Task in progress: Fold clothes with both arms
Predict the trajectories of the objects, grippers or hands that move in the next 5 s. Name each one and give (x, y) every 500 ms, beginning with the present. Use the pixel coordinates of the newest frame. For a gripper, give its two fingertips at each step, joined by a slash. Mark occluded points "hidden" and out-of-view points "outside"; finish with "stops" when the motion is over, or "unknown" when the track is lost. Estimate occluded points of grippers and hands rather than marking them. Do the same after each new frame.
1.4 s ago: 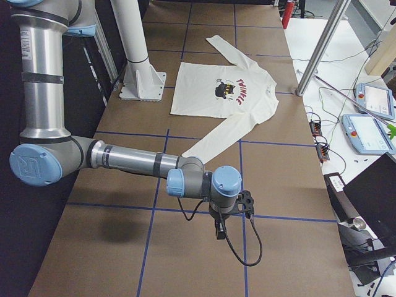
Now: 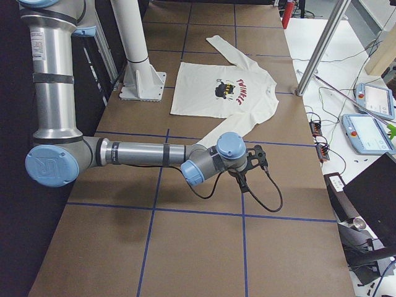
robot's right gripper: (237, 166)/(244, 186) (229, 148)/(232, 167) (219, 145)/(218, 160) (211, 149)/(209, 160) (202, 157)/(200, 168) (198, 160)/(196, 171) (198, 161)/(196, 171) (198, 163)/(198, 164) (201, 151)/(201, 152) (221, 119)/(221, 120) (244, 72)/(244, 72)

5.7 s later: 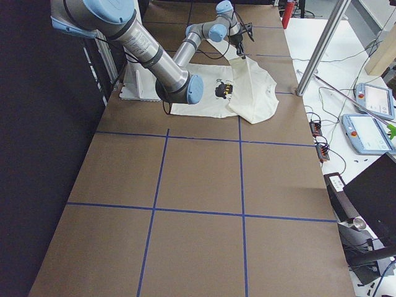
robot's left gripper: outside outside outside outside outside (229, 13)/(221, 17) (216, 26)/(209, 31) (211, 33)/(203, 38) (210, 36)/(204, 41) (210, 39)/(205, 42) (212, 40)/(211, 41)
robot's right gripper: (245, 58)/(245, 58) (243, 56)/(243, 57) (245, 46)/(243, 51) (252, 44)/(249, 53) (259, 67)/(260, 78) (262, 99)/(267, 112) (252, 119)/(259, 134) (249, 122)/(255, 138) stops

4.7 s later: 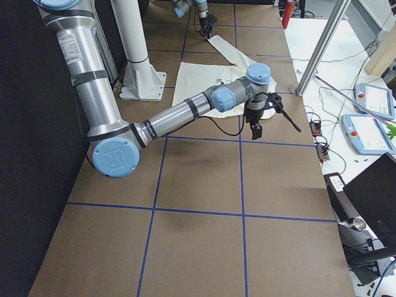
robot's left gripper: (210, 40)/(207, 42) (216, 40)/(216, 40) (238, 36)/(238, 36) (257, 36)/(256, 36) (255, 60)/(255, 60) (242, 81)/(241, 81) (239, 87)/(238, 88) (242, 81)/(238, 88) (257, 57)/(250, 65) (267, 28)/(259, 36) (269, 18)/(260, 25)
robot's right gripper: (248, 123)/(254, 139) (248, 123)/(254, 139) (248, 123)/(255, 138) (248, 123)/(255, 139) (248, 125)/(254, 140) (248, 126)/(254, 142) (248, 126)/(254, 142) (251, 120)/(257, 136) (253, 102)/(261, 116) (248, 87)/(254, 97) (244, 84)/(248, 90)

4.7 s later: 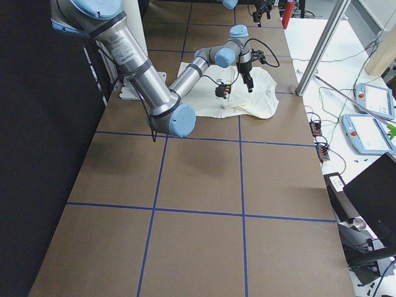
robot's right gripper: (246, 84)/(251, 92) (242, 84)/(246, 89) (239, 90)/(242, 93) (238, 95)/(240, 98) (236, 97)/(239, 99) (235, 99)/(238, 100) (236, 101)/(237, 101) (239, 100)/(239, 100) (242, 106)/(242, 106) (245, 111)/(246, 111) (246, 108)/(249, 110)

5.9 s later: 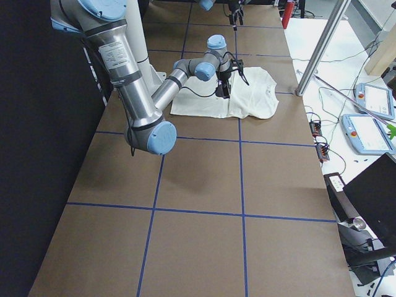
robot's left gripper: (242, 26)/(236, 32) (217, 45)/(214, 48) (193, 58)/(192, 61) (185, 61)/(184, 64) (184, 62)/(184, 65) (184, 63)/(183, 65) stops
robot's right gripper: (228, 86)/(229, 98) (203, 93)/(200, 106) (189, 98)/(184, 111) (188, 100)/(183, 112) stops

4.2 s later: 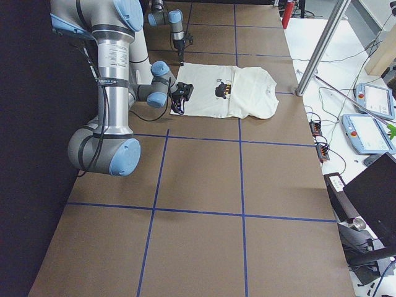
cream long-sleeve printed shirt: (224, 91) (224, 91) (224, 91) (224, 91) (225, 91) (225, 91) (225, 91) (223, 90) (217, 86) (210, 83) (217, 85)
robot's left gripper: (183, 64)/(183, 67) (183, 66)/(183, 66) (184, 65)/(184, 65) (186, 65)/(186, 65) (188, 65)/(188, 65) (188, 65)/(188, 65) (188, 65)/(188, 65) (188, 64)/(188, 65) (185, 55)/(185, 55) (178, 31)/(178, 31) (199, 33)/(199, 33)
robot's right gripper: (188, 100)/(183, 113) (188, 100)/(183, 113) (186, 101)/(181, 113) (181, 107)/(176, 114) (179, 106)/(174, 113) (176, 109)/(173, 115) (175, 111)/(172, 116) (173, 113)/(173, 113) (173, 97)/(173, 97) (166, 75)/(166, 75) (182, 73)/(182, 73)

